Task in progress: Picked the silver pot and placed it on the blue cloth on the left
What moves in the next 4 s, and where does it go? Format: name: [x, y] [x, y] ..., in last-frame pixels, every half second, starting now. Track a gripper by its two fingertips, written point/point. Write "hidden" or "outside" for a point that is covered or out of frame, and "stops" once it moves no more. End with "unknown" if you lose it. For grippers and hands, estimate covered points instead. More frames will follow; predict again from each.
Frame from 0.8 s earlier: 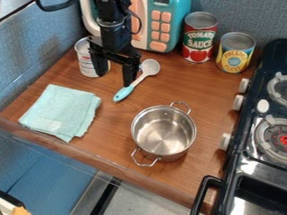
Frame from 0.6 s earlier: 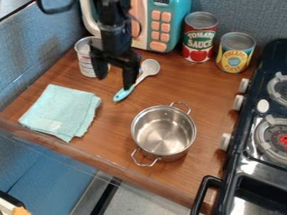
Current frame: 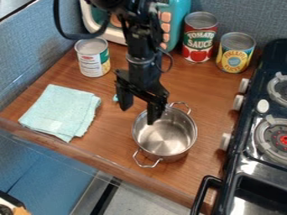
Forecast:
silver pot: [165, 135] [162, 131] [150, 113] [139, 95] [112, 92] [84, 94] [69, 101] stops
light blue cloth: [61, 112] [61, 112] [61, 112] [61, 112] [61, 112] [60, 112] [53, 115] stops
black robot gripper: [125, 110]/[151, 124] [125, 115]/[150, 129] [117, 105]/[132, 114] [108, 95]/[115, 99] [83, 92]/[88, 95] [56, 93]/[62, 96] [42, 103]/[47, 106] [36, 91]/[52, 97] [35, 75]/[57, 86]

